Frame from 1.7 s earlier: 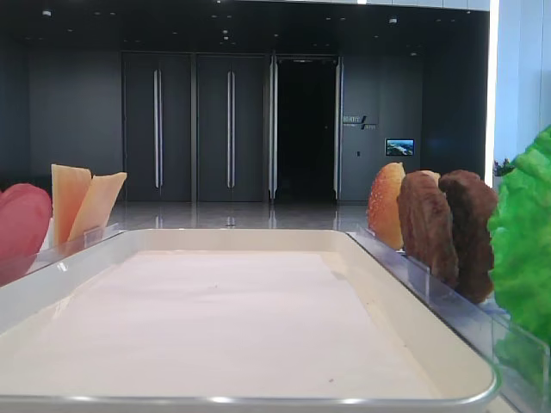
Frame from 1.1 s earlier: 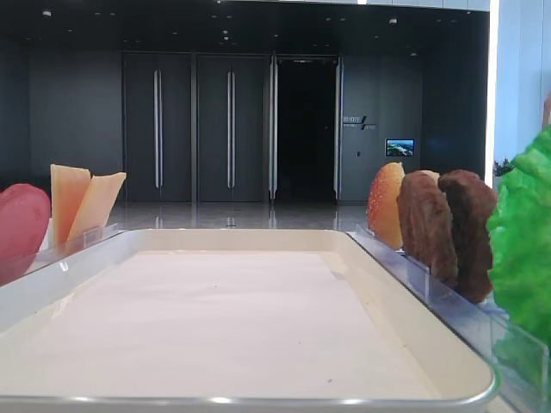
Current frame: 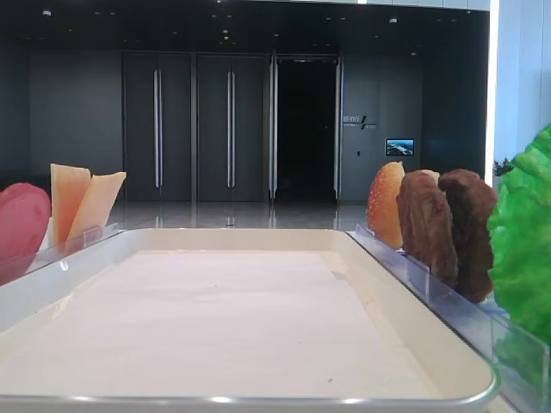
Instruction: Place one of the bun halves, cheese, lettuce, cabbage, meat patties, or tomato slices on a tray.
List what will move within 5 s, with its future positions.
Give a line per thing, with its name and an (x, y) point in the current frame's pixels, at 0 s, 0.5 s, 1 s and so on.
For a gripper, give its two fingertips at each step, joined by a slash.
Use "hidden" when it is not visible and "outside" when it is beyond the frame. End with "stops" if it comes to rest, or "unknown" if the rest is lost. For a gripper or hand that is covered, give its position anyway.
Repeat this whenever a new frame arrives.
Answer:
toasted bottom bun half: hidden hidden hidden hidden hidden hidden hidden hidden hidden (49, 50) (181, 21)

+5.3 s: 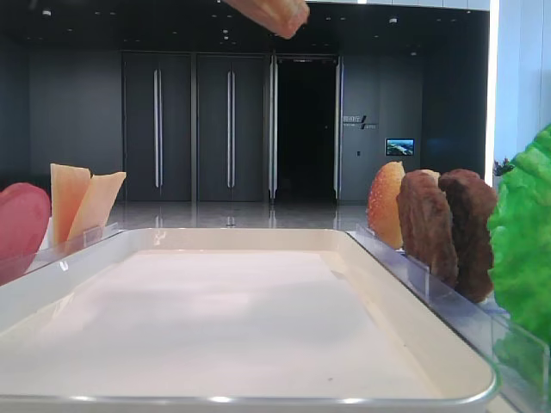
toasted bottom bun half: (261, 3) (232, 28) (226, 148) (221, 237) (216, 267) (221, 288) (213, 303) (206, 319) (199, 332) stops
black robot gripper: outside (214, 4)/(189, 24) (215, 117)/(186, 138) (213, 206)/(182, 228) (209, 238)/(179, 260) (210, 250)/(178, 275) (197, 220)/(154, 257) (184, 190)/(130, 240) (173, 165)/(110, 225) outside outside

